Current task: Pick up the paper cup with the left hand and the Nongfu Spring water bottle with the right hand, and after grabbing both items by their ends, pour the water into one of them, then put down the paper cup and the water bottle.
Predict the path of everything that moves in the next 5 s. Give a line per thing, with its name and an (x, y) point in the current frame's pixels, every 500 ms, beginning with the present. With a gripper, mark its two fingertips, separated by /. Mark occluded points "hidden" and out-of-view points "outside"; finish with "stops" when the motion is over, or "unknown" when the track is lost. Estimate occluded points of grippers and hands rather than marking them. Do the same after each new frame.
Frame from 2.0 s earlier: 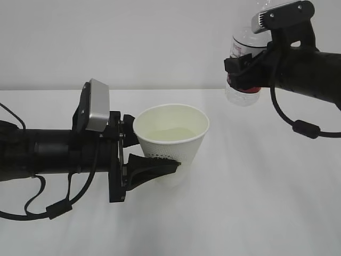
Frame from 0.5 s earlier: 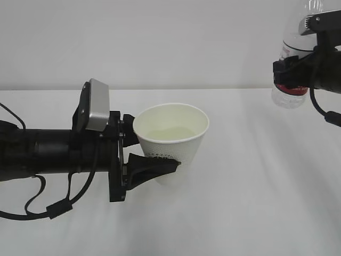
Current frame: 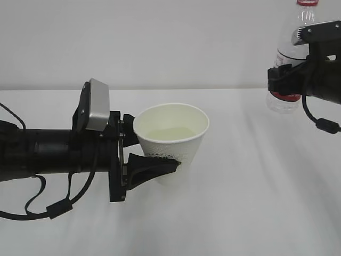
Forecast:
white paper cup: (171, 142) (171, 140) (170, 139) (170, 138) (169, 137) (169, 135) stops
clear water bottle with red label: (293, 59) (289, 72) (284, 85) (282, 89) stops
robot's left gripper: (171, 138)/(177, 163) (171, 137)/(177, 162) (170, 134)/(177, 158) (170, 134)/(177, 158) (170, 133)/(177, 157) (169, 129)/(177, 152) stops
robot's right gripper: (271, 76)/(293, 71) (267, 91)/(287, 87) (266, 101)/(286, 98) (264, 104)/(284, 101) (260, 99)/(289, 94) (262, 89)/(292, 84) (267, 72)/(298, 67) (272, 68)/(304, 62) (279, 62)/(311, 56) (287, 59)/(321, 54) (294, 60)/(329, 55)

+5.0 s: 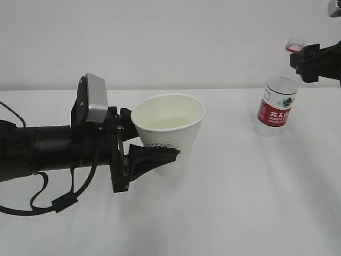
white paper cup: (168, 133) (169, 136) (169, 137) (169, 137) (168, 133) (165, 122) (156, 106) (146, 96) (124, 85) (96, 79) (76, 75)
robot's left gripper: (168, 130)/(176, 153) (169, 133)/(177, 157) (169, 133)/(177, 157) (169, 133)/(177, 157) (168, 130)/(176, 153) (165, 120)/(175, 140) (156, 105)/(169, 120) (147, 95)/(162, 107) (123, 85)/(139, 95) (97, 79)/(113, 87) (77, 77)/(95, 83)
robot's right gripper: (294, 60)/(329, 55) (312, 53)/outside (330, 64)/outside (340, 67)/outside stops

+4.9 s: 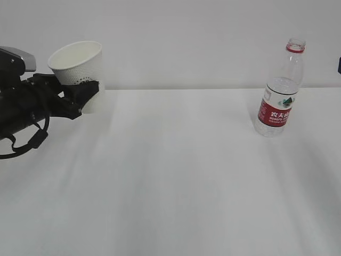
white paper cup: (79, 76) (56, 69) (40, 77) (25, 85) (31, 110) stops
robot's left gripper: (80, 77)/(98, 84) (52, 71)/(71, 74) (26, 70)/(45, 71) (25, 89)/(44, 88) (29, 111)/(48, 112) (27, 111)/(49, 112) (25, 113)/(51, 114) (15, 118)/(42, 119) outside/(29, 114) outside/(8, 81) outside
robot's right gripper: (340, 65)/outside (340, 65)/outside (340, 65)/outside (340, 65)/outside (340, 71)/outside (340, 74)/outside (340, 74)/outside (339, 85)/outside (339, 84)/outside outside outside

